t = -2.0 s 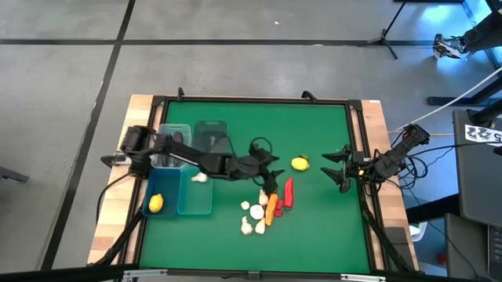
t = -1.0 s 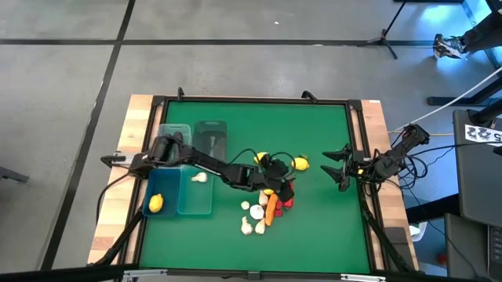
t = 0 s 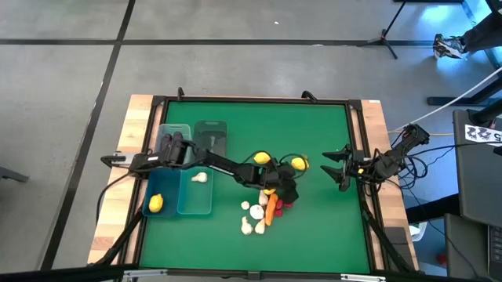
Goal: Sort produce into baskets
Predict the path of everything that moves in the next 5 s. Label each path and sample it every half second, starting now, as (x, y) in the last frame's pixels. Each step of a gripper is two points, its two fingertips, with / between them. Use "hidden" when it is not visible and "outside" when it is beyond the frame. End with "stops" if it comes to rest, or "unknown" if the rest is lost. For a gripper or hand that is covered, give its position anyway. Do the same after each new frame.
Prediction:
red chili pepper: (289, 193) (285, 193) (281, 193) (278, 192) (278, 191) (279, 190) (279, 188) (280, 187) (279, 186) (273, 187) (271, 187)
yellow lemon: (268, 187) (268, 186) (268, 186) (267, 185) (267, 185) (267, 185) (267, 185) (266, 185) (266, 185) (261, 182) (258, 180)
white garlic bulb: (263, 198) (259, 198) (255, 197) (253, 197) stops
red strawberry: (279, 204) (276, 203) (272, 202) (269, 201) (269, 200) (268, 199) (268, 198) (268, 198) (267, 198) (263, 195) (259, 193)
robot's left gripper: (291, 175)/(297, 184) (290, 176)/(295, 185) (290, 177)/(293, 182) (293, 177)/(294, 179) (296, 177)/(296, 177) (292, 176)/(293, 179) (289, 172)/(293, 183) (286, 166)/(292, 176) (286, 169)/(292, 179) (286, 173)/(289, 178) (288, 175)/(289, 177)

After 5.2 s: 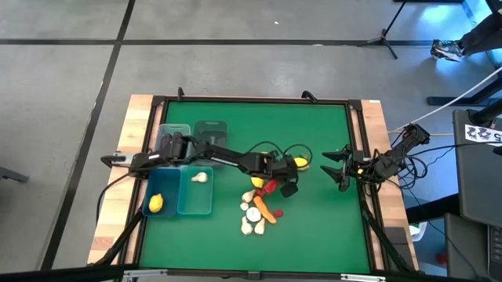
red chili pepper: (271, 186) (259, 157) (229, 140) (215, 141) stops
robot's left gripper: (290, 173)/(291, 174) (277, 141)/(279, 143) (241, 119)/(243, 122) (218, 122)/(221, 123) (214, 122)/(220, 124) (246, 137)/(250, 145) (263, 174)/(263, 184) (269, 175)/(267, 188) (266, 145)/(270, 158) (265, 150)/(269, 161) (265, 152)/(269, 163)

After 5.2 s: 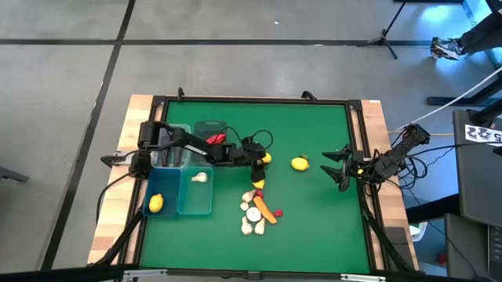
yellow lemon: (264, 158) (265, 157) (252, 156) (216, 158) (186, 167) (167, 179) (162, 182) (165, 185) (168, 189) stops
robot's left gripper: (265, 154)/(268, 164) (267, 155)/(270, 163) (258, 152)/(261, 161) (210, 153)/(217, 160) (182, 166)/(190, 171) (164, 178)/(173, 183) (156, 180)/(165, 184) (156, 183)/(167, 188) (164, 186)/(176, 192) (211, 166)/(219, 177) (255, 160)/(257, 174)

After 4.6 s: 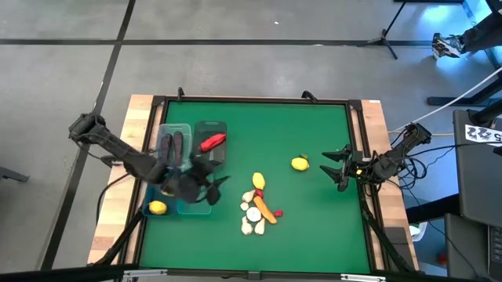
yellow lemon: (258, 181) (258, 181) (258, 181) (258, 181) (258, 181) (258, 181) (259, 178) (233, 174) (201, 171) (176, 174) (168, 178)
robot's left gripper: (223, 164)/(229, 176) (259, 162)/(259, 175) (264, 174)/(260, 187) (266, 171)/(260, 183) (267, 176)/(261, 188) (263, 177)/(258, 188) (263, 176)/(260, 185) (258, 169)/(258, 177) (208, 168)/(213, 177) (171, 176)/(179, 182) (162, 177)/(171, 183)

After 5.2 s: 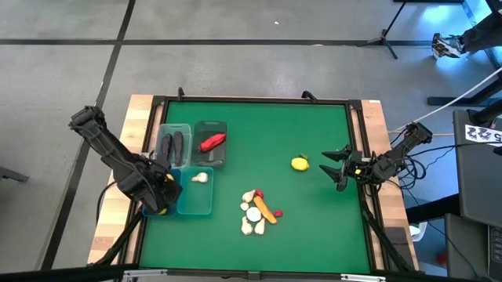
yellow lemon: (168, 179) hidden hidden (169, 202) stops
robot's left gripper: (162, 178)/(171, 184) (163, 179)/(174, 187) (184, 181)/(194, 189) (241, 154)/(246, 168) (280, 146)/(281, 160) (301, 152)/(300, 166) (303, 155)/(303, 168) (303, 156)/(303, 169) (301, 159)/(301, 170) (300, 161)/(300, 169) (299, 167)/(299, 176)

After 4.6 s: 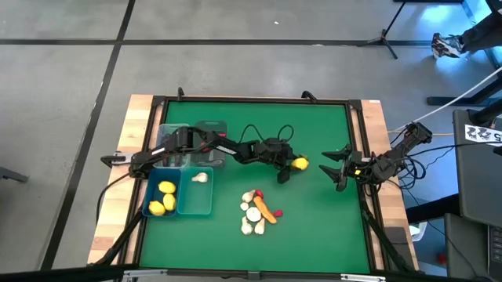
yellow lemon: (300, 164) (293, 172) (264, 188) (215, 175) (185, 180) (171, 190) (158, 193) (157, 196) (158, 192) hidden hidden
robot's left gripper: (300, 161)/(301, 170) (296, 169)/(296, 178) (268, 185)/(265, 196) (212, 171)/(218, 182) (184, 176)/(192, 185) (161, 189)/(169, 196) (150, 193)/(159, 199) (151, 194)/(162, 202) (153, 194)/(166, 203) (192, 174)/(201, 184) (234, 158)/(243, 172)

